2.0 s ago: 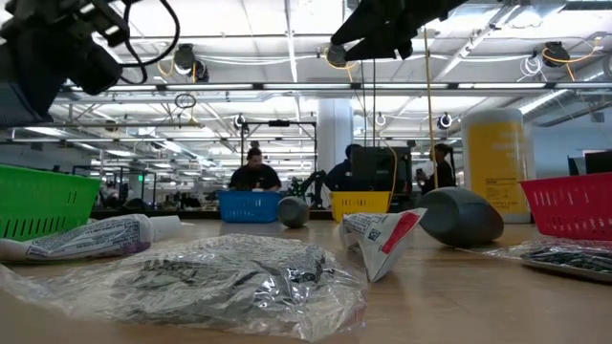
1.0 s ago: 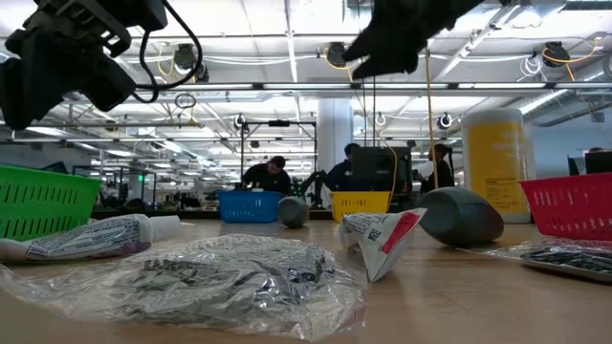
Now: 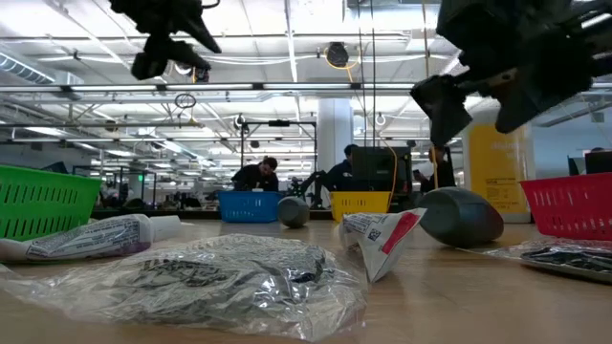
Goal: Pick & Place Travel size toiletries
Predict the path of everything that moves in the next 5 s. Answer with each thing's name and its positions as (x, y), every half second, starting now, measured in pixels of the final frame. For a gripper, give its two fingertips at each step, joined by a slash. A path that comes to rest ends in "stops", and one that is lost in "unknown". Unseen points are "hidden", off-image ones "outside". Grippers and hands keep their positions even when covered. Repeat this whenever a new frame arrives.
gray deodorant bottle: (459, 217) (459, 217) (453, 218) (448, 217) (425, 202) (385, 162) (360, 137) (357, 143) (364, 127) (361, 101) (358, 150)
robot's left gripper: (214, 69)/(221, 54) (219, 69)/(227, 54) (219, 69)/(227, 54) (219, 69)/(227, 54) (219, 68)/(226, 54) (219, 69)/(225, 54) (218, 68)/(224, 54) (218, 69)/(223, 55) (212, 85)/(217, 75) (211, 92)/(216, 84) (211, 92)/(216, 84)
robot's right gripper: (487, 141)/(431, 154) (499, 222)/(435, 218) (490, 240)/(445, 235) (489, 242)/(454, 239) (459, 228)/(434, 229) (405, 177)/(394, 182) (374, 153)/(373, 159) (360, 151)/(364, 156) (354, 129)/(364, 139) (350, 107)/(361, 118) (350, 154)/(364, 162)

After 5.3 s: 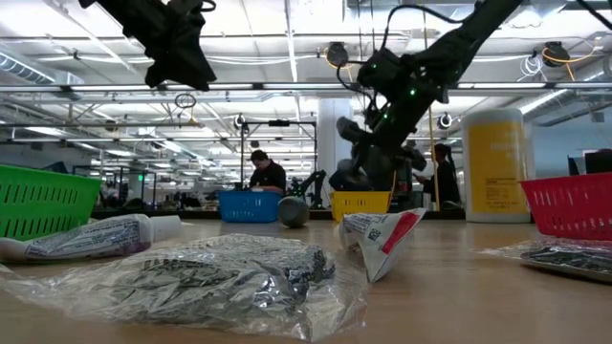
gray deodorant bottle: (357, 179) (357, 190) (358, 202) hidden hidden hidden hidden hidden hidden hidden hidden
clear bag with black item: (153, 228) (153, 228) (153, 228) (153, 228) (153, 228) (153, 228) (153, 228) (153, 221) (162, 198) (215, 142) (270, 104)
robot's left gripper: (212, 90)/(216, 82) (203, 95)/(207, 86) (202, 94)/(204, 85) (186, 132)/(194, 117) (183, 174)/(173, 164) (196, 207)/(179, 206) (192, 238)/(180, 242) (188, 239)/(188, 239) (204, 195)/(204, 195) (260, 117)/(260, 117) (290, 78)/(290, 78)
robot's right gripper: (351, 178)/(366, 184) (350, 191)/(367, 197) (347, 178)/(366, 185) (364, 109)/(377, 119) (376, 96)/(388, 105) (381, 115)/(393, 124) (372, 104)/(383, 114) (366, 94)/(377, 105) (363, 87)/(372, 99) (351, 53)/(357, 68) (331, 68)/(338, 83)

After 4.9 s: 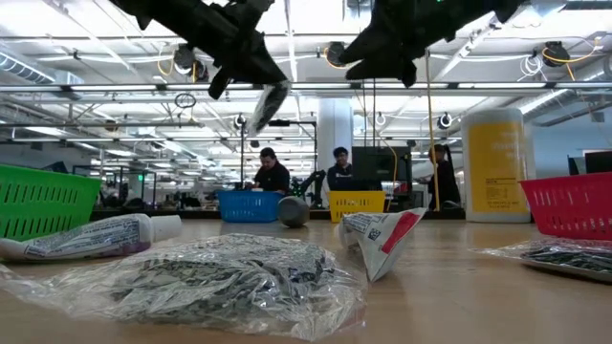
clear bag with black item: (268, 106) (279, 95) (284, 85) (285, 84) (320, 79) (402, 68) (491, 71) (573, 98) (600, 155) (598, 183) (598, 185)
robot's left gripper: (288, 83)/(288, 83) (291, 70)/(291, 70) (295, 58)/(295, 58) (297, 54)/(298, 53) (295, 61)/(303, 48) (284, 85)/(295, 70) (277, 99)/(288, 85) (278, 99)/(286, 83) (258, 112)/(263, 93) (238, 97)/(243, 66) (187, 105)/(191, 69)
robot's right gripper: (339, 68)/(345, 82) (301, 65)/(313, 88) (295, 75)/(305, 93) (300, 87)/(301, 88) (334, 87)/(334, 87) (423, 57)/(423, 57) (517, 55)/(517, 55) outside outside outside outside

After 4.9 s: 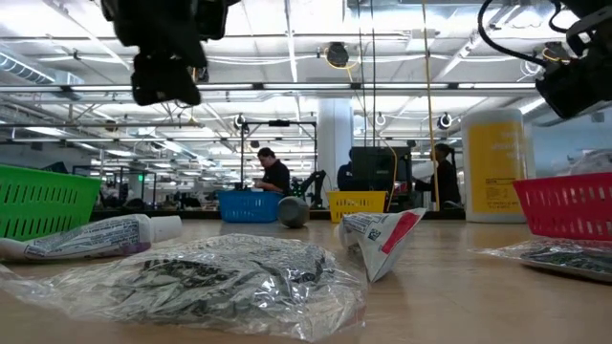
clear bag with black item: (598, 182) (598, 201) hidden hidden hidden hidden hidden hidden hidden hidden hidden
white and purple toothpaste tube: (94, 238) (94, 238) (94, 238) (94, 238) (91, 238) (66, 242) (17, 249) hidden hidden hidden hidden
robot's left gripper: (200, 103)/(203, 67) (135, 88)/(142, 39) (126, 62)/(134, 20) (142, 134)/(150, 108) (162, 210)/(175, 198) (154, 249)/(165, 249) (155, 251)/(155, 251) (151, 249)/(151, 249) (228, 159)/(228, 158) (259, 113)/(261, 112) (224, 102)/(237, 74)
robot's right gripper: outside outside (536, 42)/(538, 51) outside (464, 6)/(463, 13) (464, 6)/(463, 13) (462, 8)/(462, 15) (456, 21)/(456, 26) (456, 21)/(456, 27) (456, 21)/(456, 27) (457, 26)/(457, 32)

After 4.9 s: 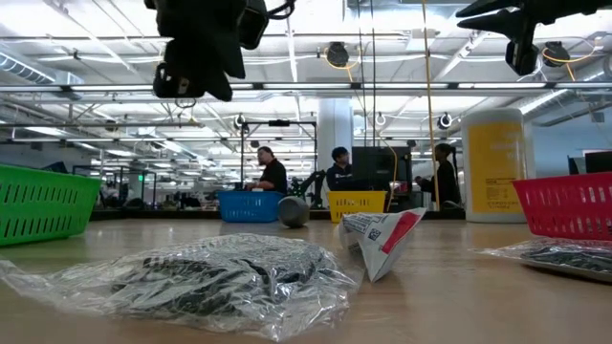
white and purple toothpaste tube: hidden hidden hidden hidden hidden hidden hidden hidden hidden (164, 59) (239, 77)
robot's left gripper: (230, 101)/(239, 81) (156, 79)/(190, 27) (57, 68)/outside outside outside outside outside outside outside (146, 129)/(169, 114) (255, 87)/(265, 79)
robot's right gripper: (456, 25)/(456, 30) (461, 40)/(461, 46) (466, 38)/(466, 44) (468, 39)/(467, 45) (468, 42)/(468, 47) (468, 42)/(468, 48) (468, 42)/(468, 48) (468, 42)/(468, 47) (468, 42)/(468, 47) (468, 41)/(468, 47) (463, 48)/(463, 54)

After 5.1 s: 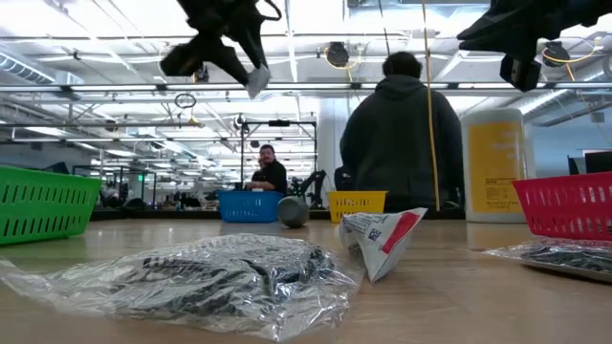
white and purple toothpaste tube: (257, 81) (244, 109) (235, 140) (244, 176) (247, 189) (249, 198) (249, 206) hidden hidden hidden hidden
robot's left gripper: (259, 89)/(268, 81) (251, 115)/(257, 111) (237, 130)/(243, 129) (248, 164)/(254, 163) (251, 181)/(256, 180) (253, 181)/(260, 179) (252, 169)/(267, 163) (259, 96)/(273, 78) (237, 44)/(253, 8) outside outside
robot's right gripper: (458, 46)/(458, 52) (427, 39)/(428, 46) (397, 44)/(398, 50) (375, 38)/(375, 44) (359, 17)/(359, 17) (358, 19)/(358, 19) (393, 22)/(393, 22) outside (563, 38)/(532, 59) outside/(538, 154) outside/(527, 241)

